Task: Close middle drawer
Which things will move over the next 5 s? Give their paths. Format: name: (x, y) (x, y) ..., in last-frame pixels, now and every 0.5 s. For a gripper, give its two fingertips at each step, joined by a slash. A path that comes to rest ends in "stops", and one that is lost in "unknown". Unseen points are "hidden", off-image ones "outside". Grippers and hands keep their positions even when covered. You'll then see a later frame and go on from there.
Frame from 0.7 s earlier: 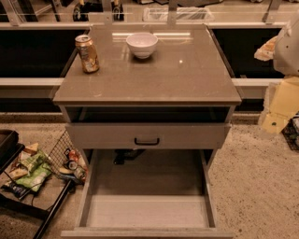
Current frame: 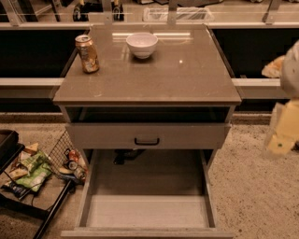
robot gripper: (263, 73)/(273, 153) (273, 111)/(273, 195) (284, 150)/(274, 237) (271, 165)/(267, 236) (259, 180)/(259, 234) (251, 190)/(255, 233) outside outside outside outside outside

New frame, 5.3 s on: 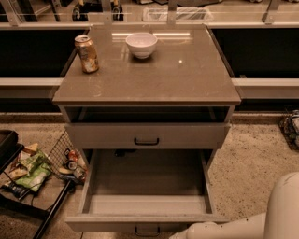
gray drawer with black handle: (147, 183) (147, 173) (147, 164) (148, 157) (148, 155) (148, 148) (148, 146) stops
robot gripper: outside (151, 228)/(160, 234) (152, 224)/(160, 230) (153, 215)/(161, 221) (157, 202)/(164, 206) (159, 197)/(166, 202) (165, 185)/(172, 190) (166, 184)/(173, 189) (167, 185)/(173, 190) (169, 198)/(175, 202) (175, 221)/(181, 225)

